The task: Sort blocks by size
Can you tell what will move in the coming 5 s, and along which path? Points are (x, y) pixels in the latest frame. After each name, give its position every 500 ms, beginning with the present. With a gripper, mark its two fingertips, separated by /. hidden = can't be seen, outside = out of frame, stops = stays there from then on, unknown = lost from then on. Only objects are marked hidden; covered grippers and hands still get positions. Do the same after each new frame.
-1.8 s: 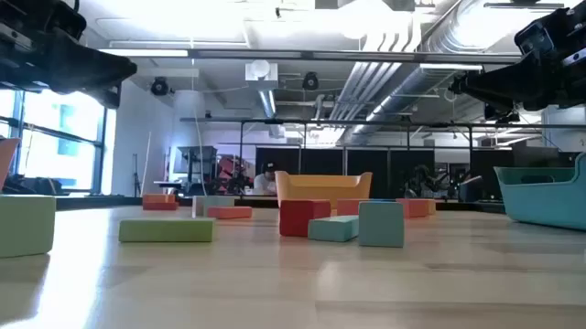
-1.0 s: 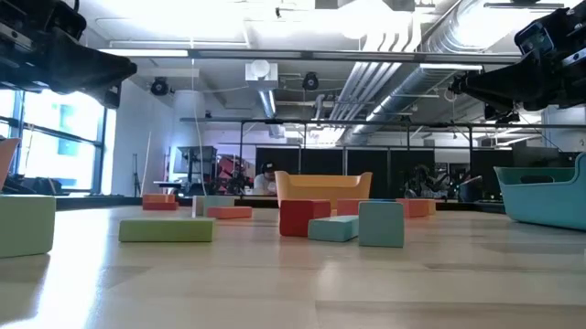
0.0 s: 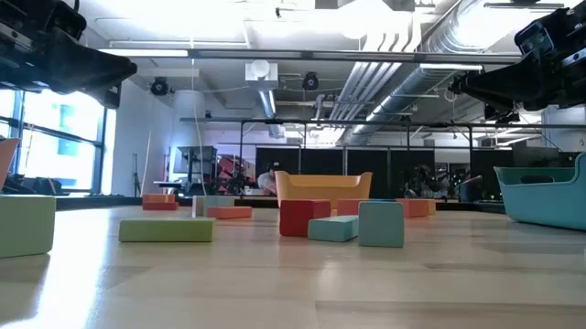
blue block: (381, 207) (381, 207) (381, 207) (381, 207) (381, 207) (381, 207) (387, 201) (444, 172) (548, 140) (570, 182) (571, 185)
red rectangular block: (354, 208) (354, 208) (354, 208) (354, 208) (354, 208) (354, 208) (343, 209) (328, 209) stops
robot's left gripper: (135, 69)/(131, 66) (135, 69)/(131, 66) (145, 34)/(143, 31) (150, 40)/(150, 37) (153, 55)/(152, 52) (153, 61)/(153, 58) (153, 62)/(153, 59) (154, 62)/(154, 59) (154, 66)/(154, 64) stops
robot's right gripper: (466, 86)/(461, 89) (461, 46)/(457, 54) (452, 29)/(448, 38) (383, 109)/(386, 120) (347, 181)/(366, 185) (357, 209)/(376, 209) (368, 216)/(376, 215) (424, 155)/(432, 156) (535, 145)/(549, 143) (566, 179)/(584, 173) (551, 145)/(568, 139)

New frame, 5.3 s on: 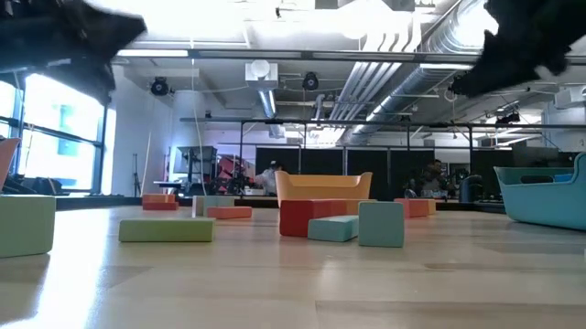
pale green block: hidden hidden hidden hidden hidden hidden hidden hidden hidden (451, 16) (414, 10)
robot's left gripper: (144, 18)/(142, 14) (168, 8)/(168, 8) (188, 22)/(188, 22) (190, 26)/(190, 26) (190, 26)/(190, 26) (190, 40)/(190, 40) (190, 41)/(190, 41) (190, 40)/(190, 40) (175, 2)/(175, 2) outside outside
robot's right gripper: (452, 87)/(462, 91) (487, 30)/(467, 60) outside outside outside outside outside outside outside (434, 22)/(430, 42) outside

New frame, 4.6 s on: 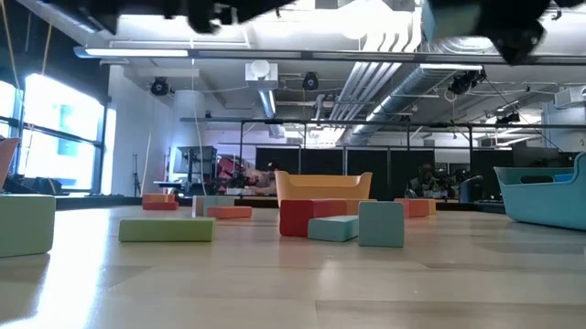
pale green block: (451, 16) (405, 9) (359, 2) (360, 2) (363, 10) (363, 16) (359, 5) (353, 10) (322, 31) hidden hidden
robot's left gripper: outside outside outside/(384, 10) (380, 3)/(382, 10) (377, 4)/(382, 13) (379, 0)/(383, 14) (379, 12)/(381, 21) (382, 9)/(382, 17) (293, 44)/(293, 51) (2, 99)/outside outside
robot's right gripper: outside/(419, 24) outside/(353, 7) outside outside/(349, 12) outside/(349, 26) (350, 6)/(351, 39) outside/(346, 29) outside/(342, 19) outside/(380, 19) (348, 31)/(357, 65) (344, 28)/(350, 62)

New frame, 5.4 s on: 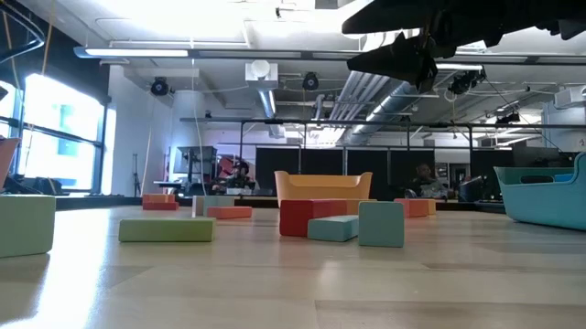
small flat red block: (160, 206) (160, 206) (160, 206) (160, 206) (160, 206) (162, 206) (167, 206) (171, 207) (204, 183) (281, 120) (304, 144)
robot's left gripper: outside outside (189, 106)/(199, 97) (162, 176)/(176, 179) (159, 199)/(173, 204) (175, 196)/(189, 197) (175, 185)/(180, 188) (173, 204)/(180, 210) (176, 213)/(177, 214) (283, 114)/(286, 114) (318, 174)/(322, 175)
robot's right gripper: (345, 29)/(349, 63) outside/(389, 9) (392, 5)/(387, 42) (387, 8)/(385, 44) (385, 13)/(383, 48) (385, 14)/(383, 48) (385, 14)/(383, 49) (384, 16)/(382, 50) outside/(389, 38) outside outside/(437, 22)

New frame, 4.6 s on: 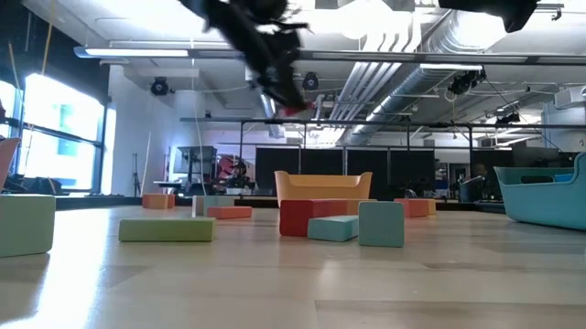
small flat red block: (296, 108) (307, 153) (313, 180) hidden hidden hidden hidden hidden hidden hidden hidden
red rectangular block: (412, 207) (412, 207) (412, 207) (412, 207) (412, 207) (412, 207) (412, 207) (412, 207) (423, 208) (450, 209) (456, 209)
robot's left gripper: (301, 110)/(304, 110) (317, 180)/(320, 181) (308, 181)/(317, 181) (332, 114)/(335, 107) (291, 105)/(295, 102) (268, 117)/(273, 118) (261, 120)/(267, 120) (273, 107)/(279, 105) (282, 96)/(287, 92) stops
robot's right gripper: outside/(440, 2) outside/(436, 29) outside/(433, 31) (429, 27)/(429, 57) (351, 115)/(361, 120) (343, 138)/(355, 136) (339, 127)/(350, 121) (425, 169)/(417, 170) (421, 205)/(400, 197) (409, 200)/(400, 197) (448, 181)/(450, 182)

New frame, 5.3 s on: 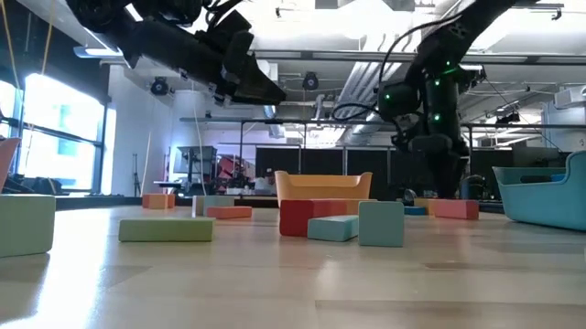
blue block: (568, 185) (568, 185) (568, 185) (568, 185) (566, 185) (561, 185) (558, 186) hidden hidden (536, 177) (540, 187)
red rectangular block: (456, 209) (455, 209) (450, 138) (494, 144) (515, 155) hidden hidden hidden hidden hidden hidden
robot's left gripper: (281, 101)/(286, 98) (280, 103)/(285, 100) (278, 108)/(283, 105) (285, 90)/(290, 85) (283, 89)/(289, 85) (284, 87)/(289, 83) stops
robot's right gripper: (441, 198)/(449, 197) (435, 217)/(442, 215) (416, 132)/(420, 132) (473, 136)/(480, 136) (493, 159)/(500, 158) (499, 153)/(512, 152) (527, 164)/(536, 166) (552, 186)/(555, 186) (558, 180)/(560, 180) (521, 159)/(530, 158) (519, 160)/(530, 159)

